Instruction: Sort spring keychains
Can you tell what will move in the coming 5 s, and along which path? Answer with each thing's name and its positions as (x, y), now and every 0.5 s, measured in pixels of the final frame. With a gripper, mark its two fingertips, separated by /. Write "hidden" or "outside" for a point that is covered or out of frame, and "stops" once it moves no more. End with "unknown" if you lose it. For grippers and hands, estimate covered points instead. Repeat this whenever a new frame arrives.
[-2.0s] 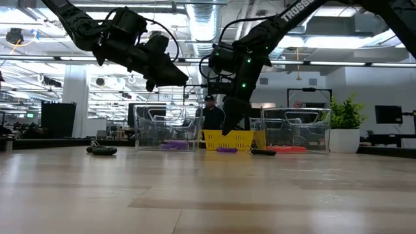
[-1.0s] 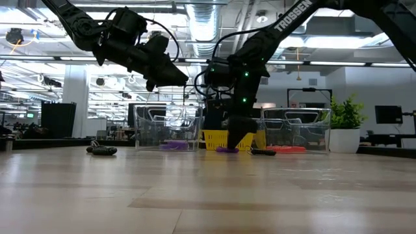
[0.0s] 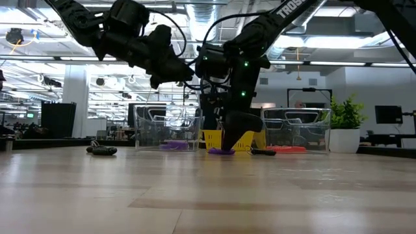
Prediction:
purple spring keychain: (221, 151) (225, 154) (228, 158) (230, 160) (231, 161) (233, 161) (234, 161) (234, 161) (234, 163) (208, 75) (194, 16)
robot's left gripper: (192, 78)/(194, 74) (196, 72)/(197, 67) (166, 59)/(167, 50) (144, 53)/(144, 41) (138, 68)/(138, 57) (136, 72)/(136, 62) (136, 72)/(136, 62) (136, 72)/(136, 62) (136, 72)/(136, 61) (146, 48)/(147, 32) (171, 22)/(172, 4)
robot's right gripper: (223, 155)/(223, 155) (232, 159)/(232, 159) (234, 165)/(234, 165) (240, 164)/(240, 164) (224, 129)/(224, 129) (233, 147)/(233, 147) (233, 146)/(233, 145) (241, 162)/(240, 157) (249, 180)/(249, 180) (216, 71)/(216, 71) outside

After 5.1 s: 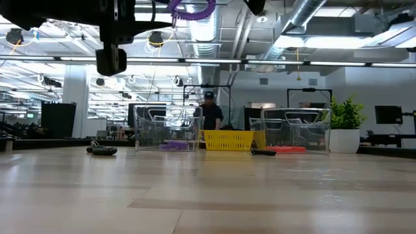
purple spring keychain: (192, 7) (188, 8) (186, 10) (185, 11) (186, 10) (187, 9) (179, 24) (181, 26) (179, 13) (178, 8) (181, 21)
robot's left gripper: (172, 22)/(173, 4) (172, 23)/(173, 5) (170, 19)/(171, 0) (172, 21)/(172, 3) (175, 28)/(176, 11) (175, 23)/(174, 6) outside (173, 0)/outside (178, 14)/outside (183, 18)/(184, 3) (185, 16)/(185, 15)
robot's right gripper: outside outside (194, 3)/(194, 4) outside (188, 4)/(188, 5) (188, 10)/(188, 10) (187, 14)/(187, 14) (189, 20)/(190, 21) (182, 1)/(183, 1) (183, 2)/(183, 3) (184, 11)/(187, 20)

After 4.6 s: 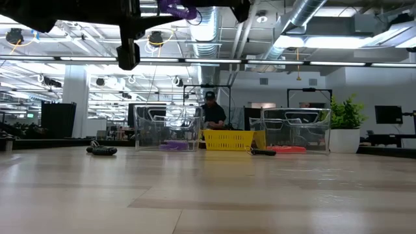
purple spring keychain: (178, 8) (182, 24) (185, 40) (176, 65) (165, 112) (165, 136) (168, 140) (170, 142) stops
robot's left gripper: (183, 16)/(184, 5) (186, 16)/(186, 16) (192, 29)/(192, 28) (183, 48)/(183, 48) (170, 84)/(172, 82) (172, 84)/(176, 78) (176, 71)/(180, 63) (157, 77)/(160, 67) (147, 83)/(150, 74) stops
robot's right gripper: (183, 2)/(184, 4) (184, 14)/(188, 23) (195, 23)/(202, 33) (224, 35)/(235, 40) (230, 54)/(242, 55) (218, 65)/(231, 68) (221, 58)/(233, 63) (263, 114)/(264, 110) (256, 118)/(262, 113) (258, 117)/(258, 117) (259, 145)/(259, 145)

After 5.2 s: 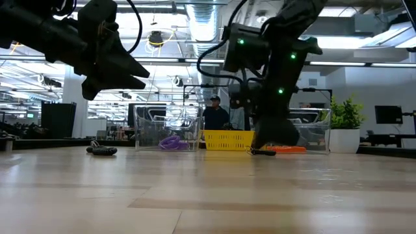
black spring keychain: (262, 152) (263, 152) (265, 153) (263, 154) (260, 157) (257, 160) stops
robot's right gripper: (257, 147)/(257, 147) (259, 145)/(259, 145) (262, 150)/(262, 150) (263, 159)/(263, 159) (266, 166)/(266, 166) (257, 160)/(257, 160) (263, 165)/(263, 165) (261, 162)/(261, 162) (257, 155)/(257, 155) (248, 152)/(246, 150) (253, 153)/(247, 151)

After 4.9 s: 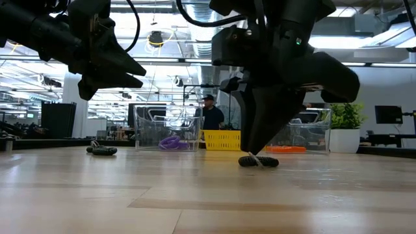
black spring keychain: (259, 161) (259, 162) (259, 162) (259, 162) (259, 162) (259, 161) (258, 161) (258, 161) (258, 161) (265, 162) (275, 163)
robot's right gripper: (252, 152)/(246, 150) (257, 151)/(251, 149) (261, 148)/(254, 147) (263, 148)/(255, 147) (260, 148)/(252, 146) (261, 148)/(252, 147) (261, 149)/(252, 147) (258, 151)/(250, 150) (262, 153)/(253, 151) (257, 154)/(248, 152) (256, 175)/(250, 174)

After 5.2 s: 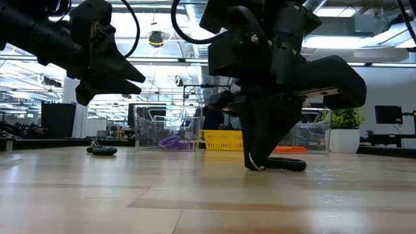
black spring keychain: (280, 164) (248, 117) (240, 110) (231, 103) hidden hidden hidden hidden hidden hidden hidden
robot's left gripper: (141, 91)/(144, 81) (146, 76)/(149, 65) (148, 39)/(150, 31) (136, 49)/(139, 45) (128, 70)/(131, 65) (128, 72)/(131, 69) (131, 93)/(133, 89) (130, 82)/(129, 75) (104, 101)/(105, 99) (90, 128)/(90, 128) (96, 132)/(102, 130)
robot's right gripper: (252, 167)/(250, 167) (228, 101)/(228, 101) (214, 62)/(214, 62) (223, 92)/(223, 92) (220, 100)/(222, 99) (217, 77)/(220, 77) (241, 15)/(243, 16) outside outside outside/(271, 1) outside

